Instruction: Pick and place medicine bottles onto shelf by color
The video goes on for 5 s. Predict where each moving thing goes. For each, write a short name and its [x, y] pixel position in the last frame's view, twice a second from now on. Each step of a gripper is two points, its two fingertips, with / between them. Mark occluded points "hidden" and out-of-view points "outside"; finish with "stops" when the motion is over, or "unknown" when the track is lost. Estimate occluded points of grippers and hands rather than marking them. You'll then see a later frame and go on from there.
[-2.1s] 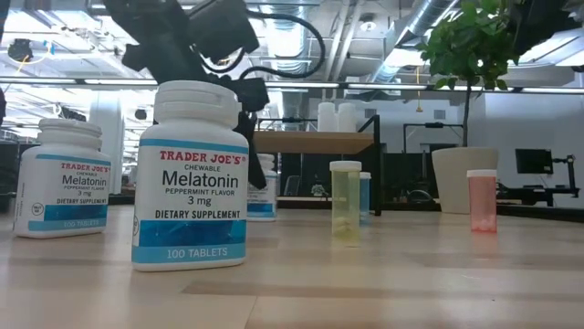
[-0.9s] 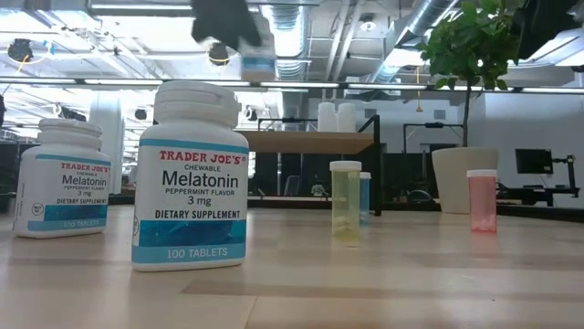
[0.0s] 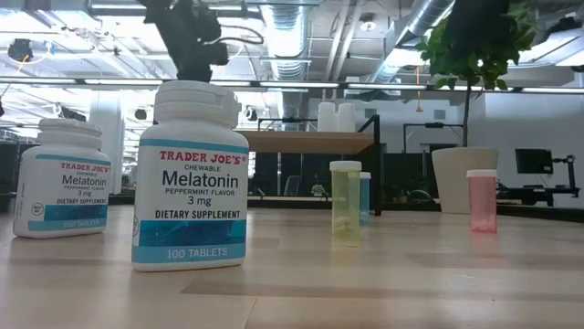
robot's left gripper: [212, 110]/[212, 109] [214, 117]/[214, 117] [213, 119]/[213, 118] [208, 92]/[209, 89] [192, 68]/[192, 51] [174, 15]/outside outside [133, 28]/outside [117, 63]/[90, 33] [87, 43]/[80, 2] [68, 76]/[77, 51]
robot's right gripper: [446, 40]/[450, 63] [437, 55]/[443, 76] [437, 55]/[443, 76] [438, 56]/[444, 76] [438, 55]/[444, 76] [453, 51]/[453, 74] [434, 31]/[435, 59] stops

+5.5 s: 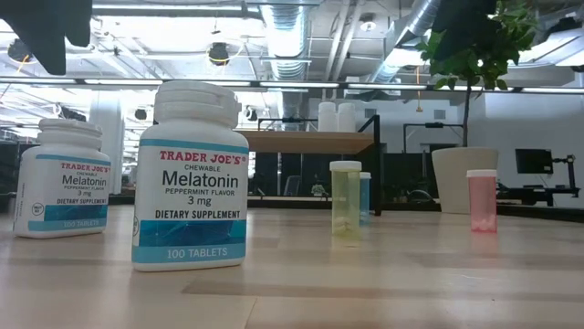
white melatonin bottle: [63, 179] [63, 179] [63, 179] [66, 174] [98, 130] [193, 35] [216, 58] [200, 89] hidden hidden hidden
robot's left gripper: [58, 74]/[76, 48] [66, 80]/[89, 57] [58, 134]/[81, 126] [60, 153]/[81, 150] [90, 107]/[105, 98] [207, 16]/[213, 5] [216, 51]/[217, 47] [196, 93]/[192, 90] [208, 101]/[203, 99] [214, 100]/[208, 98] [214, 100]/[206, 100]
robot's right gripper: [436, 33]/[437, 61] [436, 33]/[437, 61] [438, 35]/[439, 63] [440, 37]/[441, 64] [441, 37]/[440, 64] [441, 37]/[440, 63] [437, 33]/[437, 61] [425, 20]/[426, 51] stops

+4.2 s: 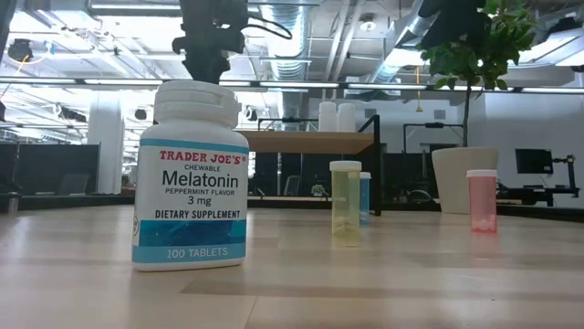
white melatonin bottle: [192, 176] [192, 176] [192, 176] [192, 176] [192, 176] [192, 176] [192, 176] [192, 176] [192, 176] [208, 145] [248, 66]
robot's left gripper: [214, 100]/[208, 98] [215, 100]/[208, 98] [215, 95]/[209, 94] [213, 59]/[214, 43] [197, 9]/outside outside [116, 42]/outside [169, 82]/[149, 25] [193, 171]/[173, 168] [177, 184]/[150, 182] [187, 133]/[174, 120]
robot's right gripper: [423, 18]/[424, 49] [422, 18]/[425, 50] [422, 18]/[425, 50] [423, 18]/[425, 50] [472, 40]/[467, 67] [531, 6]/[511, 43] outside/[518, 34] outside/[518, 35] outside/[520, 37] stops

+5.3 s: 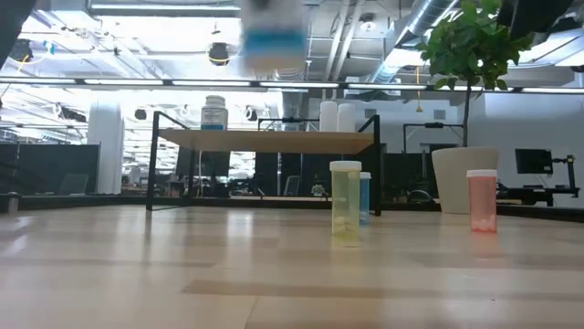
white melatonin bottle: [273, 18] [275, 11] [240, 39] [204, 77] [199, 94] [198, 100] [198, 106] [197, 109] stops
robot's left gripper: [258, 29]/[252, 10] [273, 8]/outside [244, 42]/[243, 36] [193, 85]/[189, 82] [200, 95]/[194, 94] [194, 110]/[188, 108] [201, 107]/[194, 106] [201, 107]/[193, 107] [198, 107]/[190, 108] [199, 105]/[190, 107] [198, 73]/[193, 72]
robot's right gripper: [539, 1]/[518, 40] outside/[508, 24] outside/[483, 11] outside/[451, 29] outside/[431, 23] stops

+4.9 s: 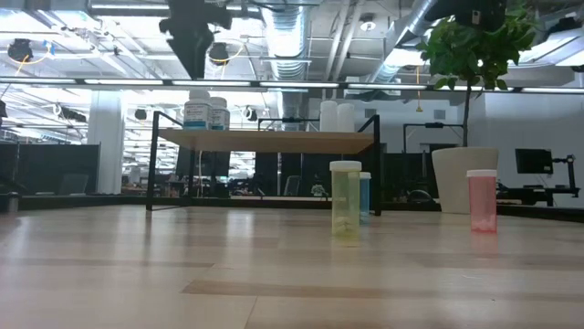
red pill vial: [483, 201] [483, 201] [483, 201] [483, 201] [483, 201] [483, 201] [483, 201] [483, 201] [441, 149] [339, 55] [295, 36]
robot's left gripper: [200, 78]/[194, 79] [189, 64]/[184, 51] [183, 61]/[175, 45] [185, 57]/[176, 41] [185, 57]/[176, 41] [186, 57]/[176, 41] [186, 57]/[176, 41] [186, 57]/[176, 41] [186, 57]/[176, 41] [183, 57]/[173, 42] [167, 28]/[158, 6]
robot's right gripper: outside/[430, 21] outside/[431, 23] [515, 46]/[509, 72] [494, 132]/[503, 141] [471, 166]/[491, 171] [476, 165]/[495, 169] [477, 173]/[495, 175] [476, 194]/[492, 191] [477, 172]/[483, 173] [342, 45]/[347, 54] [296, 28]/[301, 36]

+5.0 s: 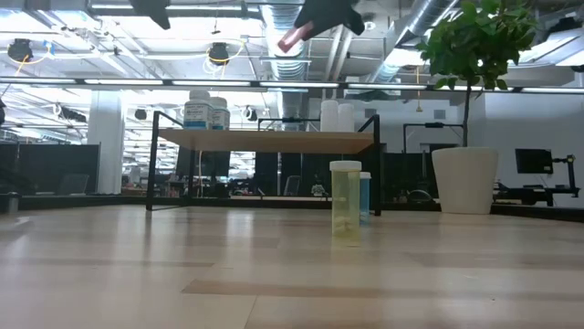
red pill vial: [295, 36] [287, 32] [283, 64] [278, 97] [282, 117] [295, 122] stops
robot's left gripper: [167, 28]/[158, 6] [159, 56]/[147, 31] [155, 61]/[146, 32] [158, 63]/[148, 37] [157, 64]/[147, 38] [157, 64]/[148, 38] [158, 64]/[149, 39] [153, 70]/[144, 45] [152, 79]/[142, 58] [156, 92]/[145, 69] [153, 97]/[140, 74]
robot's right gripper: [296, 28]/[301, 36] [286, 26]/[291, 33] [263, 56]/[268, 62] [276, 91]/[281, 95] [281, 110]/[285, 113] [294, 117]/[297, 119] [296, 118]/[300, 121] [294, 117]/[300, 121] [319, 83]/[325, 89] outside/[358, 13] outside

